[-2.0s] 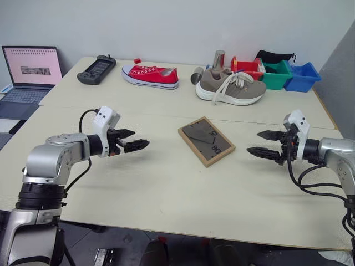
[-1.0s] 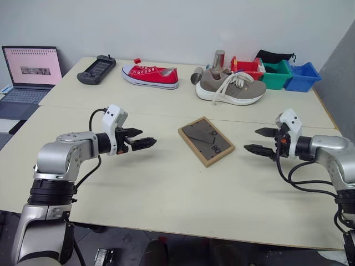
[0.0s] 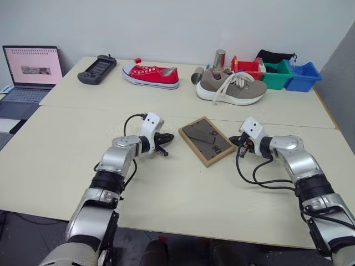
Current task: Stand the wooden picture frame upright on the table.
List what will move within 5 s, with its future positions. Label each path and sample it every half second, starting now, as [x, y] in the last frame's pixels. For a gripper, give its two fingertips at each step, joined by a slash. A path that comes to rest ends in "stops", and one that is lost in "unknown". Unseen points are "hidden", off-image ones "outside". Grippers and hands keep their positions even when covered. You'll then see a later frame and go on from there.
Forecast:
wooden picture frame: [206, 141] [199, 145] [197, 147] [194, 148] [195, 156] [196, 156] [196, 156] [194, 156] [190, 156] [186, 158] [184, 159]
left gripper: [175, 136]/[172, 135] [180, 134]/[178, 133] [177, 140]/[175, 139] [176, 150]/[174, 149] [176, 157]/[174, 155] [169, 154]/[166, 151] [173, 154]/[170, 154] [179, 159]/[172, 163] [183, 158]/[176, 161] [190, 162]/[184, 165] [192, 165]/[186, 167]
right gripper: [229, 139]/[230, 137] [218, 153]/[220, 151] [217, 153]/[219, 151] [213, 149]/[215, 147] [214, 157]/[216, 156] [225, 147]/[227, 146] [224, 149]/[226, 147] [219, 152]/[221, 150] [211, 152]/[213, 150] [203, 151]/[205, 150] [201, 151]/[203, 150]

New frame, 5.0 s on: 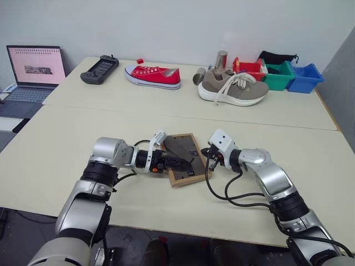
wooden picture frame: [184, 159] [183, 161] [176, 161] [176, 162] [169, 164] [169, 162] [172, 163] [175, 164] stops
left gripper: [192, 165]/[186, 167] [189, 168]/[184, 170] [186, 162]/[181, 165] [187, 162]/[182, 165] [179, 164]/[174, 166] [180, 156]/[175, 160] [177, 160]/[173, 164] [175, 165]/[171, 168] [176, 167]/[172, 169] [180, 164]/[175, 167] [181, 166]/[176, 168]
right gripper: [201, 151]/[203, 150] [201, 150]/[203, 149] [201, 150]/[203, 149] [200, 151]/[202, 150] [197, 151]/[200, 149] [199, 151]/[201, 149] [199, 151]/[201, 149] [198, 151]/[200, 149] [199, 150]/[201, 149] [204, 150]/[206, 149] [213, 206]/[215, 203]

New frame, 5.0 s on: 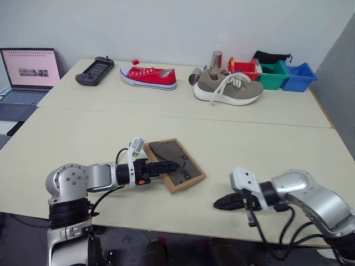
wooden picture frame: [174, 165] [172, 157] [172, 157] [176, 153] [179, 127] [179, 125] [182, 126] [184, 132] [186, 141] [189, 146] [189, 147]
left gripper: [181, 166]/[176, 168] [181, 165]/[177, 167] [179, 163]/[174, 166] [177, 164]/[173, 167] [180, 142]/[176, 144] [180, 141]/[176, 142] [180, 142]/[176, 144] [180, 146]/[176, 147] [180, 149]/[176, 152] [183, 154]/[179, 157] [183, 155]/[177, 159]
right gripper: [213, 206]/[215, 203] [186, 176]/[188, 175] [207, 178]/[209, 177] [212, 163]/[214, 161] [199, 129]/[202, 120] [181, 129]/[187, 111] [177, 142]/[183, 116] [227, 138]/[234, 116] [213, 139]/[217, 110] [200, 150]/[196, 129] [200, 146]/[197, 136]

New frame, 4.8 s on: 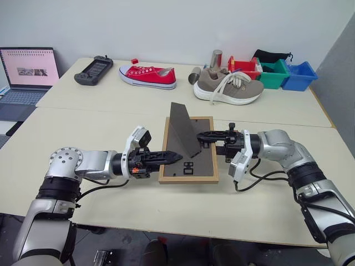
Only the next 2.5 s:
wooden picture frame: [189, 149] [189, 146] [195, 123] [192, 115] [190, 118] [191, 120]
left gripper: [183, 157]/[179, 160] [182, 152]/[175, 158] [168, 137]/[155, 129] [162, 139]/[146, 125] [160, 143]/[142, 130] [159, 140]/[140, 127]
right gripper: [199, 147]/[196, 136] [201, 145]/[199, 135] [201, 131]/[203, 122] [193, 125]/[198, 119] [189, 133]/[195, 128] [190, 141]/[197, 132]

